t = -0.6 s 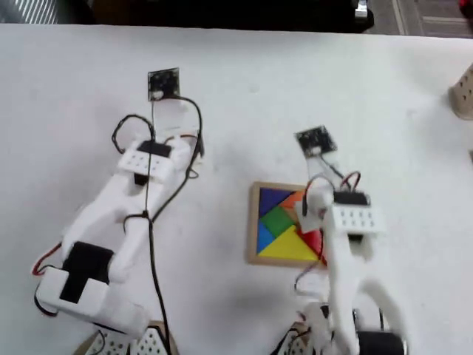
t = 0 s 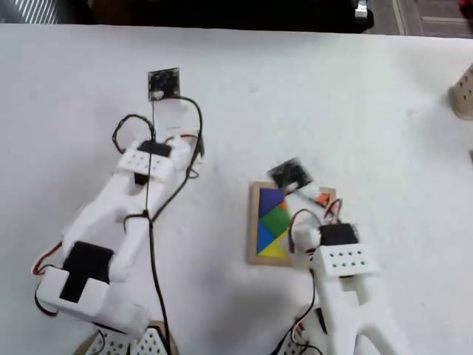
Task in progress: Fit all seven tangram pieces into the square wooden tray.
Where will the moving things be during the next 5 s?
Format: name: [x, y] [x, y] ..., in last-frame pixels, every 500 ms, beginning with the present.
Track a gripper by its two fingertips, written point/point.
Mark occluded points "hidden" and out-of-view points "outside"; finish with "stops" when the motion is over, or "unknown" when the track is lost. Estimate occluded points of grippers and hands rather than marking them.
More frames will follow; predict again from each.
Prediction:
left gripper: [180, 158]/[171, 156] [180, 158]/[171, 156] [180, 158]/[171, 156] [178, 157]/[170, 156] [170, 155]/[161, 154] [145, 168]/[136, 168] [124, 204]/[115, 205] [121, 230]/[111, 230] [122, 242]/[113, 243] [123, 250]/[114, 251] [123, 250]/[114, 251]
right gripper: [299, 249]/[313, 240] [303, 245]/[318, 237] [308, 241]/[322, 235] [311, 239]/[325, 233] [307, 241]/[321, 234] [306, 243]/[320, 235] [301, 250]/[316, 242] [301, 258]/[315, 250] [305, 263]/[320, 256] [308, 266]/[322, 260] [308, 266]/[322, 260]

